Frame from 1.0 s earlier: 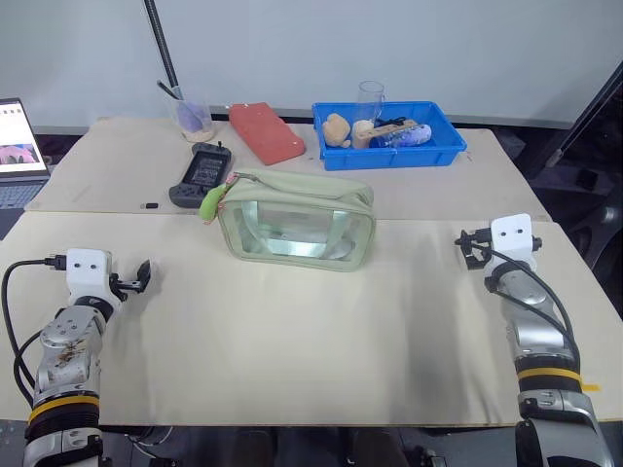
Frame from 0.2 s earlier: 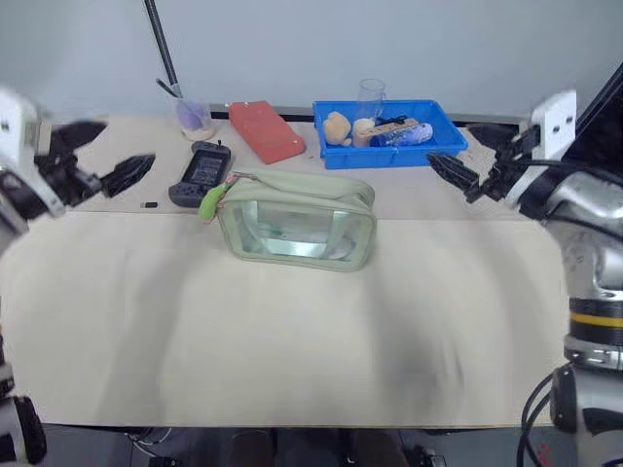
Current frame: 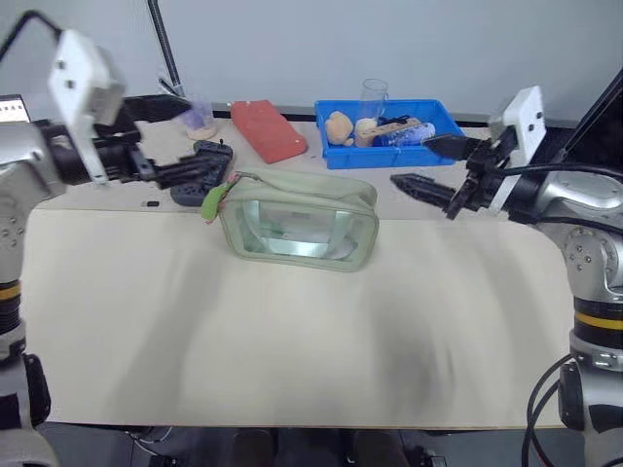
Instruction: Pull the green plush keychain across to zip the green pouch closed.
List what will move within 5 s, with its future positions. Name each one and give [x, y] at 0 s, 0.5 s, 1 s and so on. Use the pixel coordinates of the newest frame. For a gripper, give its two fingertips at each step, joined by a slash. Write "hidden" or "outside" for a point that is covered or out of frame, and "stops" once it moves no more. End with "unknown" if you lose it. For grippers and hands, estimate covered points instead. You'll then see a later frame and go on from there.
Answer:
green zip pouch with clear window: [297, 221] [297, 221] [297, 221] [292, 238] [295, 248] [289, 248] [289, 248] [285, 248] stops
green plush keychain: [212, 202] [212, 202] [212, 202] [197, 228] [199, 240] [195, 239] [194, 238] [189, 235] [194, 231] [242, 209] [250, 208]
left gripper: [219, 162]/[193, 105] [287, 214]/[287, 166] [279, 205]/[278, 197] [272, 232]/[271, 223] [274, 244]/[279, 224] [301, 251]/[305, 186] [283, 261]/[280, 202] [199, 249]/[176, 215] [200, 244]/[190, 230] [238, 219]/[232, 209] [221, 231]/[205, 187]
right gripper: [390, 177]/[422, 143] [363, 205]/[390, 161] [365, 199]/[396, 157] [365, 204]/[395, 161] [367, 217]/[391, 172] [369, 248]/[380, 212] [363, 244]/[369, 237] [359, 245]/[364, 237] stops

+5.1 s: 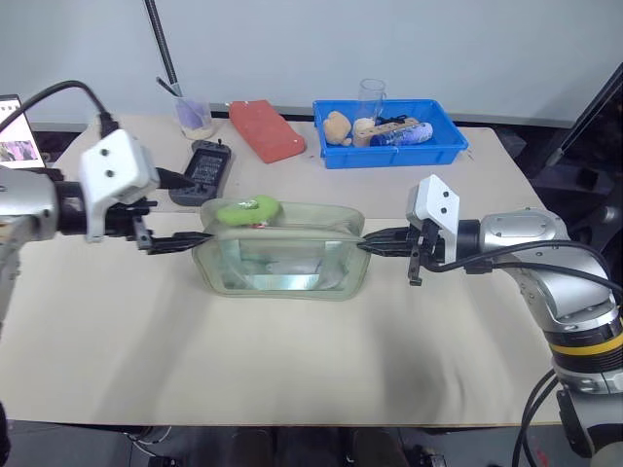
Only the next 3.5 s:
green zip pouch with clear window: [281, 249] [282, 248] [286, 243] [288, 243] stops
green plush keychain: [249, 209] [249, 208] [250, 199] [261, 193] [275, 184] [313, 175] [348, 235] [368, 273]
left gripper: [214, 235]/[196, 183] [219, 262]/[206, 231] [216, 241]/[212, 236] [218, 242]/[214, 237] [220, 243]/[216, 238] [220, 241]/[216, 236] [221, 239]/[217, 234] [219, 243]/[211, 229]
right gripper: [356, 245]/[362, 238] [359, 241]/[365, 231] [369, 234]/[375, 206] [331, 198]/[341, 167] [296, 186]/[304, 169] [307, 173]/[313, 163] [339, 228]/[342, 220] [364, 259]/[368, 248]

